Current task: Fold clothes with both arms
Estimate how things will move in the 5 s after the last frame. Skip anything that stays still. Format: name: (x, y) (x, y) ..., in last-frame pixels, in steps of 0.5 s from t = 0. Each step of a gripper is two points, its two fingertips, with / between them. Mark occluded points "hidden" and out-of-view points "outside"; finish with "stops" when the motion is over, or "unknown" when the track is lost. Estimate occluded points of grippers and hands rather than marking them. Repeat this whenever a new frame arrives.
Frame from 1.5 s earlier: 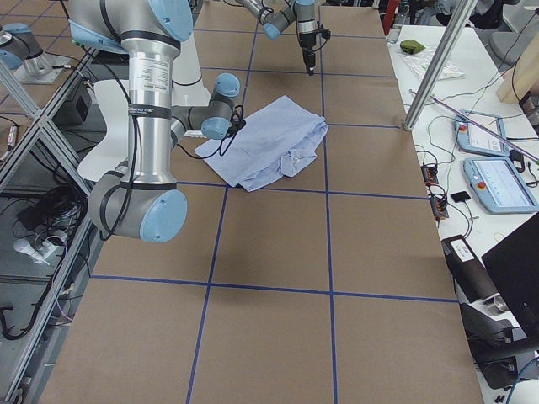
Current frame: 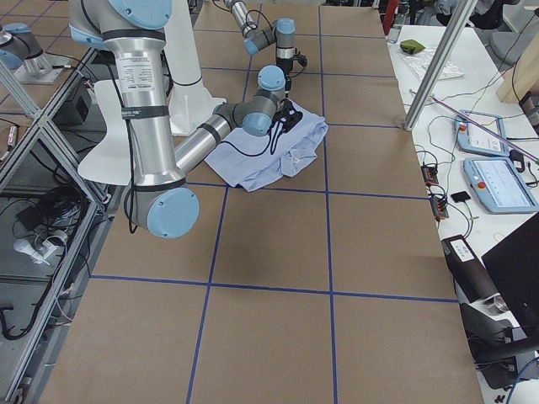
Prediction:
light blue shirt: (266, 143) (270, 142) (275, 141) (290, 131) (311, 117) stops
robot's left gripper: (283, 96)/(286, 99) (283, 98)/(284, 101) (292, 95)/(292, 95) (327, 83)/(327, 83) (352, 80)/(352, 80) (353, 75)/(355, 77) (341, 60)/(342, 62) stops
robot's right gripper: (285, 120)/(270, 135) (286, 122)/(270, 137) (287, 123)/(271, 138) (290, 124)/(274, 138) (298, 118)/(283, 134) (301, 108)/(287, 125) (291, 104)/(280, 120) (279, 113)/(269, 127) (273, 120)/(263, 134) (270, 126)/(265, 132) (266, 124)/(266, 124)

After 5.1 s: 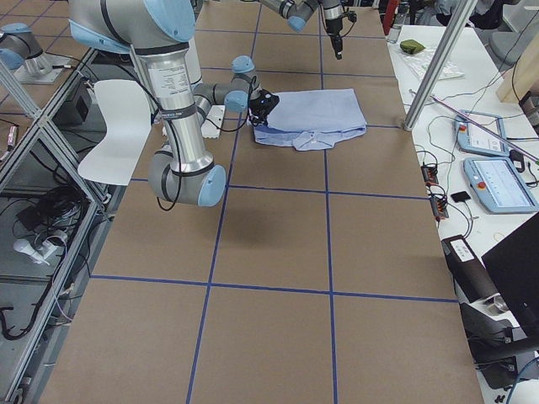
light blue shirt: (312, 118) (312, 118) (312, 118) (312, 118) (312, 118) (312, 118) (312, 118) (312, 118) (310, 118) (305, 120) (301, 121)
robot's left gripper: (338, 58)/(340, 60) (338, 58)/(340, 60) (338, 58)/(340, 60) (338, 57)/(340, 60) (338, 57)/(340, 59) (338, 57)/(340, 59) (338, 57)/(340, 59) (338, 57)/(339, 59) (336, 56)/(338, 58) (302, 64)/(305, 65) (259, 79)/(264, 80)
robot's right gripper: (266, 125)/(266, 125) (267, 130)/(267, 131) (268, 130)/(263, 136) (269, 127)/(262, 135) (266, 128)/(258, 137) (263, 128)/(253, 138) (262, 130)/(253, 139) (260, 133)/(256, 137) (259, 134)/(258, 134) (252, 130)/(251, 131) (246, 132)/(246, 132)

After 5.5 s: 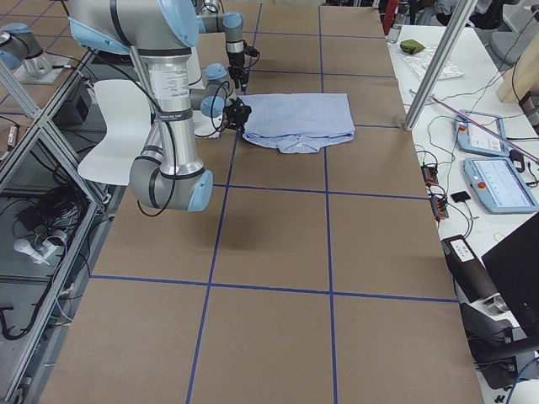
light blue shirt: (298, 121) (298, 121) (298, 121) (299, 121) (300, 119) (306, 119) (313, 120) (321, 120) (328, 120) (334, 120) (337, 120)
robot's left gripper: (238, 90)/(244, 92) (235, 92)/(241, 95) (236, 97)/(240, 100) (239, 99)/(239, 99) (243, 89)/(243, 89) (268, 74)/(268, 74) (292, 67)/(292, 67) (315, 68)/(315, 68) (335, 74)/(335, 74) (347, 82)/(347, 82) (358, 83)/(358, 83)
robot's right gripper: (244, 132)/(243, 132) (243, 131)/(243, 131) (243, 131)/(243, 131) (243, 131)/(243, 131) (245, 124)/(245, 124) (264, 109)/(264, 110) (294, 102)/(294, 102) (323, 100)/(322, 100) (344, 105)/(344, 105) (356, 111)/(355, 111) (362, 120)/(361, 120)

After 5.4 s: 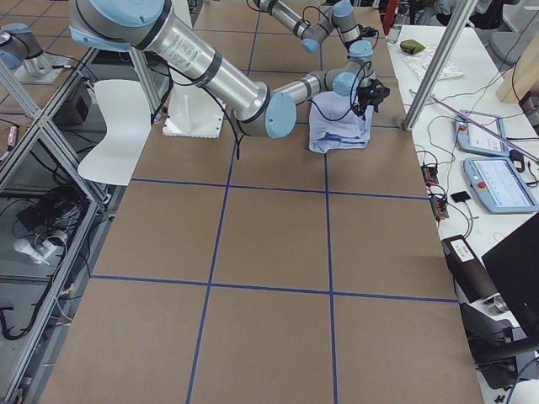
robot's left gripper: (362, 75)/(368, 76) (355, 66)/(360, 68) (348, 41)/(348, 44) (346, 12)/(343, 17) outside outside outside outside stops
robot's right gripper: (375, 113)/(365, 120) (376, 120)/(361, 132) (365, 152)/(357, 170) (353, 205)/(353, 229) (331, 248)/(334, 276) (322, 242)/(323, 271) (316, 241)/(316, 270) stops

